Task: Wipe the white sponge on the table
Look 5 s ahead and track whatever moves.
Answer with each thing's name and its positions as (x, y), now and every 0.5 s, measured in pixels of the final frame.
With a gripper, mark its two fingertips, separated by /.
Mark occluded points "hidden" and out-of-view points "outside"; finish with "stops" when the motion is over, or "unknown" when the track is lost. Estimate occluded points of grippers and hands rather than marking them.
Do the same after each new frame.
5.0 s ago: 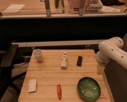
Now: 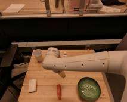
robot's right gripper: (63, 77)/(53, 65) (61, 78)/(51, 68) (59, 79)/(47, 70) (56, 80)/(45, 71) (55, 80)/(42, 73) (54, 80)/(42, 73) (54, 79)/(41, 74) (54, 79)/(41, 74) (54, 79)/(41, 74) stops

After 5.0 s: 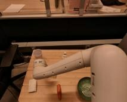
robot's right gripper: (54, 78)/(41, 74) (54, 77)/(40, 74) (54, 77)/(41, 74) (52, 78)/(38, 76) (49, 80)/(35, 78) (47, 82)/(33, 81) (46, 82)/(31, 83) (44, 83)/(30, 84) (44, 83)/(30, 85) (44, 84)/(29, 86) (44, 84)/(30, 86)

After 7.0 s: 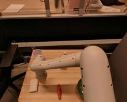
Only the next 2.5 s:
white sponge: (34, 85) (34, 85) (34, 85) (34, 85) (34, 85) (37, 85)
robot's right gripper: (43, 84)/(41, 84) (40, 82)/(29, 85) (39, 81)/(25, 87) (41, 82)/(27, 87) (44, 83)/(30, 87) (45, 84)/(33, 87)

